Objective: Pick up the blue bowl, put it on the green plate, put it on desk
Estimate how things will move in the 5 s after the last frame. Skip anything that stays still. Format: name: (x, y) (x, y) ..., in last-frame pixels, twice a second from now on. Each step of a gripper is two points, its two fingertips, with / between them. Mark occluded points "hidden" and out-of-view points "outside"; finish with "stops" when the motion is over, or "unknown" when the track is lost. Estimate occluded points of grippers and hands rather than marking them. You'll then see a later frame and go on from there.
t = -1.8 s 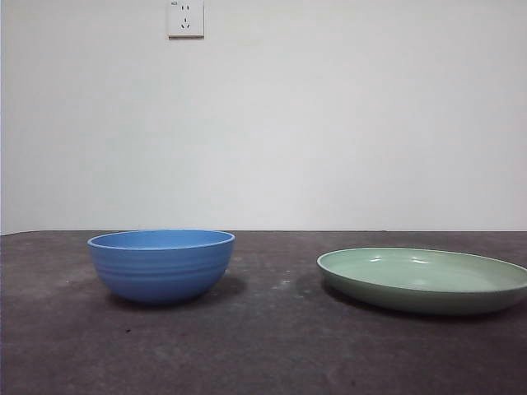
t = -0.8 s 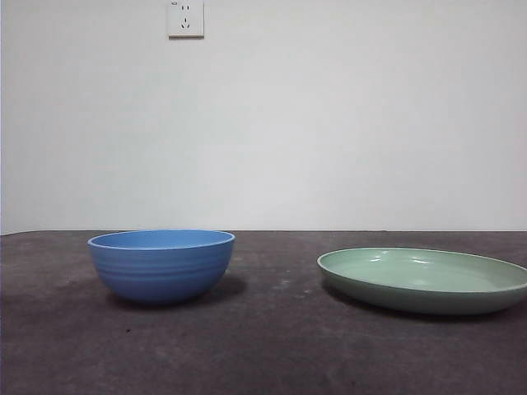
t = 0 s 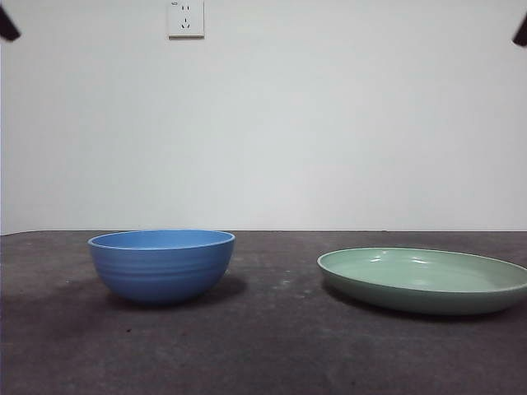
blue bowl: (161, 267) (161, 267) (161, 267) (161, 267) (161, 267) (182, 229) (249, 168) (364, 191) (401, 242) (406, 256) (408, 258)
left gripper: (19, 35)/(13, 40) (36, 15)/(30, 22) (82, 46)/(30, 92) (120, 150)/(63, 173) (134, 243)/(82, 254) (142, 208)/(115, 215) (198, 154)/(188, 159) (308, 180)/(300, 186) (344, 227)/(336, 233) (359, 217)/(336, 224) (321, 93)/(293, 98)
right gripper: (514, 40)/(520, 45) (501, 23)/(509, 29) (501, 23)/(509, 29) (501, 23)/(509, 29) (501, 23)/(509, 29) (501, 23)/(509, 29) (503, 26)/(511, 32) outside outside outside outside

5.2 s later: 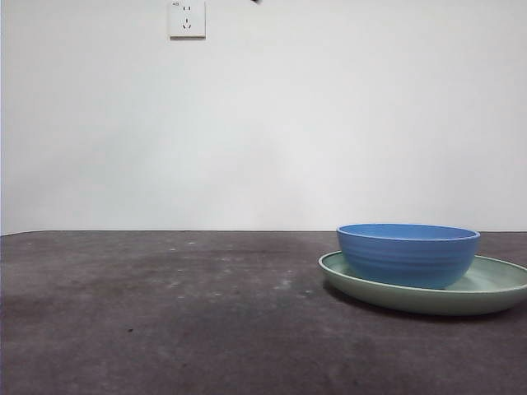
blue bowl: (408, 258) (408, 258) (408, 258) (408, 258) (408, 258) (408, 258) (408, 258) (408, 258) (406, 258) (403, 248) (384, 195)
green plate: (424, 281) (424, 281) (424, 281) (424, 281) (424, 281) (424, 281) (424, 281) (424, 281) (423, 283) (421, 273) (403, 219)
left gripper: (282, 0)/(258, 2) outside (155, 0)/(140, 41) stops
right gripper: outside outside outside outside outside outside (506, 226)/(525, 238) (497, 269)/(525, 280) (501, 277)/(515, 283) (499, 265)/(509, 271) (478, 208)/(486, 212)

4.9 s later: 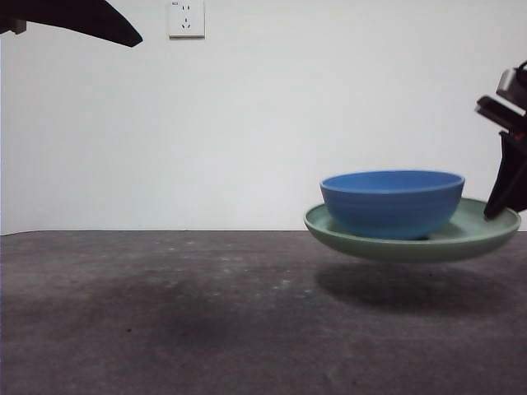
blue bowl: (393, 205) (348, 155) (278, 160) (223, 226) (227, 251) (226, 255) stops
green plate: (413, 229) (363, 179) (291, 186) (236, 251) (240, 275) (238, 279) stops
left gripper: (154, 0)/(138, 43) (154, 0)/(138, 43) (154, 0)/(138, 43) (154, 0)/(138, 43) (152, 0)/(133, 46) (151, 0)/(132, 47) (150, 0)/(129, 52) (148, 4)/(126, 57) (148, 4)/(126, 58) (147, 5)/(125, 59) (144, 11)/(124, 55)
right gripper: (487, 217)/(497, 221) (438, 173)/(446, 176) (369, 179)/(378, 182) (319, 237)/(327, 241) (322, 263)/(330, 266) (313, 255)/(337, 267) (337, 175)/(363, 185) (372, 57)/(398, 75) (394, 43)/(418, 74) (382, 44)/(406, 79) (384, 47)/(405, 77)

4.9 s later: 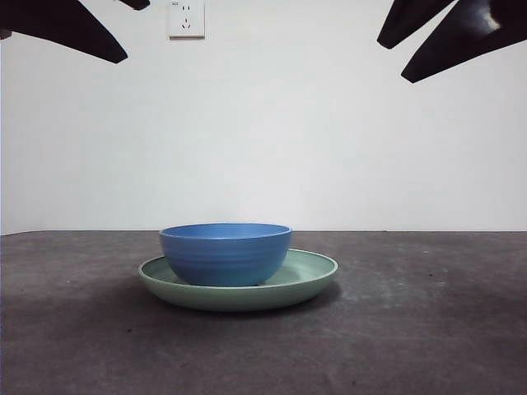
left gripper: (146, 6)/(124, 59) (135, 31)/(128, 41) (135, 31)/(128, 41) (135, 31)/(128, 41) outside outside outside outside outside outside outside
right gripper: (382, 44)/(406, 79) (392, 58)/(400, 68) (392, 58)/(400, 68) (392, 58)/(400, 68) (392, 58)/(400, 68) (392, 58)/(400, 68) (392, 58)/(400, 68) (392, 58)/(400, 68) (392, 58)/(400, 68) (392, 58)/(400, 68) (411, 30)/(420, 41)

